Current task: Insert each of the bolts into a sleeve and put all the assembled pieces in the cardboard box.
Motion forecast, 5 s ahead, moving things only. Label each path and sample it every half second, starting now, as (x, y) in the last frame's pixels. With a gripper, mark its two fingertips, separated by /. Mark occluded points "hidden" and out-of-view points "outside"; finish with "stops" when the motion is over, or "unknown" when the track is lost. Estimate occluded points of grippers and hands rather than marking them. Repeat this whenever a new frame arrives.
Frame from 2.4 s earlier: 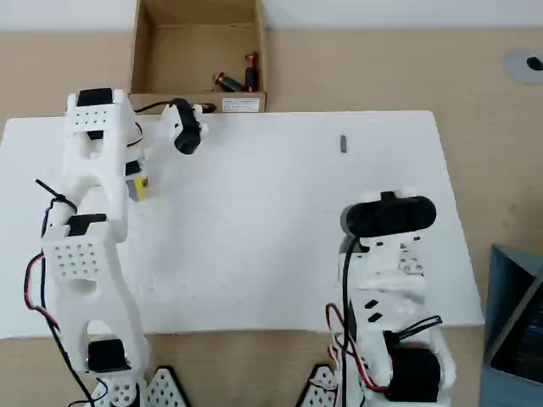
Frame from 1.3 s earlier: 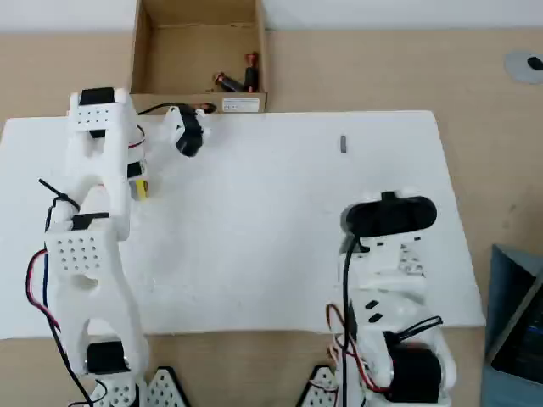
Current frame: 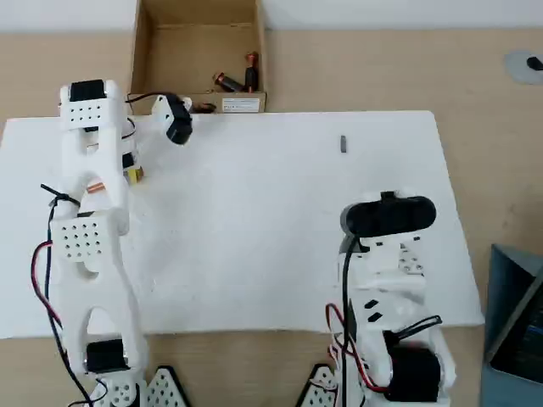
copper bolt: (115, 181) hidden hidden (125, 188) (131, 218) (146, 230) (164, 218) (199, 231) (206, 240) (224, 261) (232, 269)
black sleeve: hidden hidden hidden hidden hidden (276, 243) (242, 257) (238, 264) (237, 265) (235, 270) (234, 272)
left gripper: (131, 170)/(135, 181) (118, 117)/(126, 122) (113, 111)/(124, 113) (118, 177)/(134, 178) (116, 205)/(134, 198) (121, 220)/(140, 211) (133, 211)/(151, 198) (168, 218)/(188, 208) (176, 226)/(197, 217) (200, 248)/(222, 243) (202, 254)/(227, 252)
right gripper: (347, 211)/(366, 209) (345, 212)/(364, 209) (342, 216)/(361, 212) (336, 224)/(355, 219) (303, 237)/(322, 227) (263, 253)/(282, 237) (232, 267)/(249, 248) (226, 270)/(242, 252) (225, 270)/(241, 251) (223, 269)/(237, 250) (223, 269)/(236, 250)

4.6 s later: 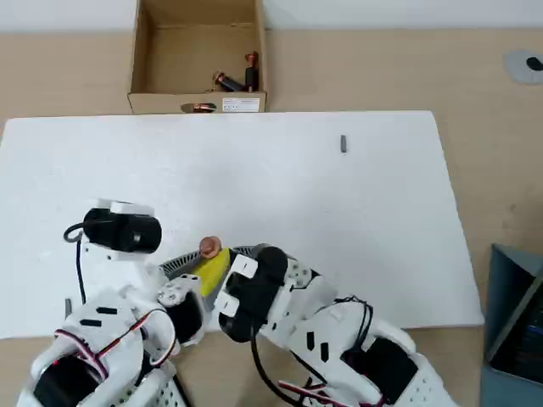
copper bolt: (228, 265) (233, 269) (240, 273) (258, 255) (302, 217) (307, 186) hidden hidden hidden hidden hidden
black sleeve: (234, 271) hidden hidden hidden hidden (307, 191) hidden hidden hidden hidden hidden
left gripper: (204, 252)/(227, 248) (201, 254)/(226, 253) (193, 255)/(222, 258) (132, 233)/(137, 232) (125, 240)/(133, 240) (131, 247)/(139, 247) stops
right gripper: (223, 269)/(236, 249) (223, 269)/(236, 250) (224, 269)/(238, 250) (244, 256)/(260, 240) (287, 221)/(307, 209) (284, 166)/(304, 158) (248, 76)/(265, 68) (231, 72)/(246, 62) (220, 71)/(235, 60) (222, 73)/(240, 59) (229, 67)/(252, 47)

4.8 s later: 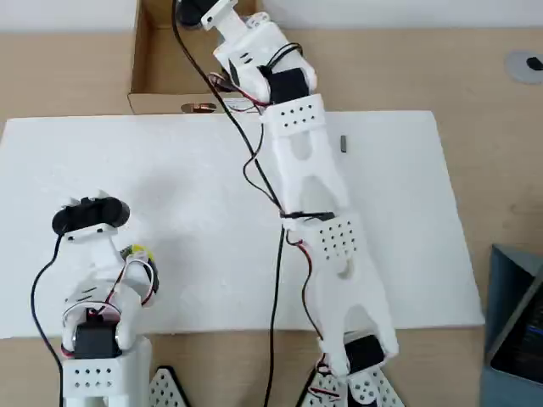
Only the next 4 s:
right gripper: (223, 70)/(247, 50) (238, 62)/(260, 43) (299, 42)/(322, 25) (394, 119)/(411, 114) (371, 171)/(385, 166) (348, 223)/(359, 218) (327, 246)/(338, 240) stops

